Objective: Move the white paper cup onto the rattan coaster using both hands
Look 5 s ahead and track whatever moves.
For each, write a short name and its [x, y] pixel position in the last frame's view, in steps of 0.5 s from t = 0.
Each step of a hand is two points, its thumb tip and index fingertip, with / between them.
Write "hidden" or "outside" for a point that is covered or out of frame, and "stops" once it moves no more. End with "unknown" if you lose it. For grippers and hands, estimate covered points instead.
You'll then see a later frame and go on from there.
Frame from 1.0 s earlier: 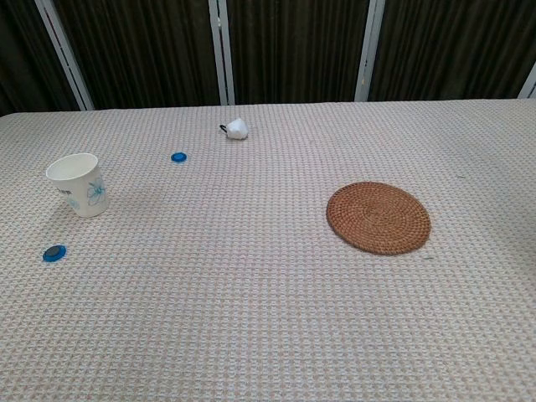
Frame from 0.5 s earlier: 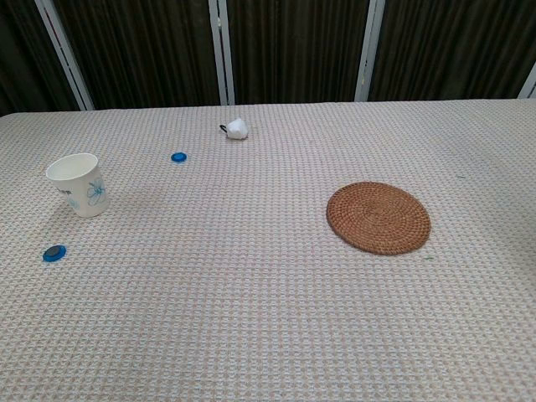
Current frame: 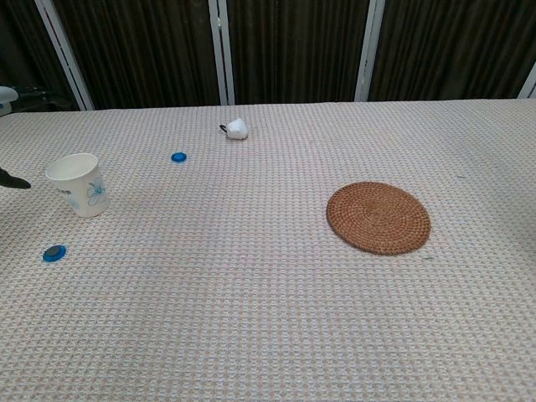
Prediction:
white paper cup: [80, 184] [80, 184] [89, 178] [185, 185] [230, 204] [235, 209] [234, 209] [234, 209] [234, 209] [230, 205] [263, 179]
left robot hand: [30, 186]/[70, 104] [68, 199]/[96, 154] [82, 188]/[100, 150] [177, 198]/[199, 156] [215, 216]/[255, 141] outside outside outside outside outside outside
right robot hand: outside outside outside outside outside outside [519, 203]/[446, 97] [395, 201]/[329, 107] [278, 218]/[227, 141] [242, 223]/[211, 167] [268, 186]/[253, 146]

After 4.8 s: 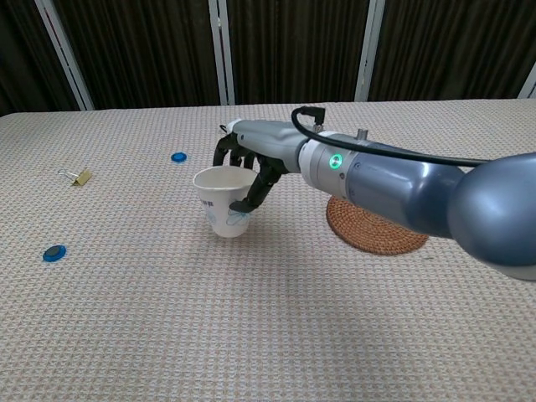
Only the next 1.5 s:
white paper cup: [226, 199] [319, 148] [389, 179] [383, 184]
right robot hand: [230, 207]/[216, 167] [324, 154]/[309, 115] [394, 185]/[376, 147] [402, 208]/[367, 125]

